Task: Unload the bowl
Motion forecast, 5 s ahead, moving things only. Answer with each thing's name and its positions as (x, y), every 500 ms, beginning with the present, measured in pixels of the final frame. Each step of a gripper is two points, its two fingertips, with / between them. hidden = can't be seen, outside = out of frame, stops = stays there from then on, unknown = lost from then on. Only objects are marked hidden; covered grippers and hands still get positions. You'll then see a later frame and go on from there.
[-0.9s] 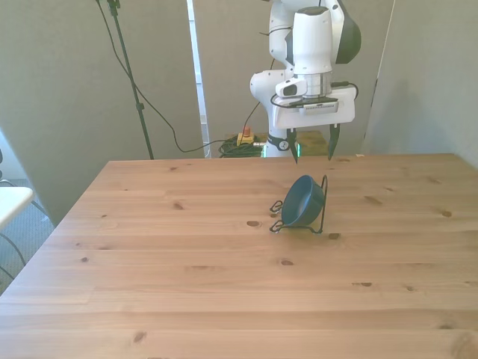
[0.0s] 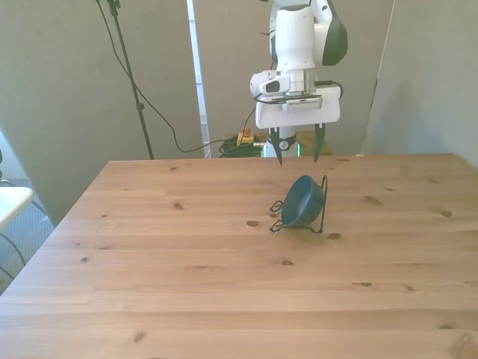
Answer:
dark blue bowl: (302, 201) (302, 201) (302, 201) (302, 201) (302, 201) (302, 203) (302, 195) (304, 166) (294, 171) (281, 179) (275, 181)
gripper: (282, 162)/(313, 159) (280, 165)/(312, 160) (295, 185)/(323, 173) (298, 187)/(324, 175) (301, 188)/(316, 180) (307, 188)/(312, 184) (314, 180)/(314, 180) (322, 149)/(322, 149) (313, 165)/(313, 165) (298, 178)/(298, 178) (293, 180)/(298, 180)

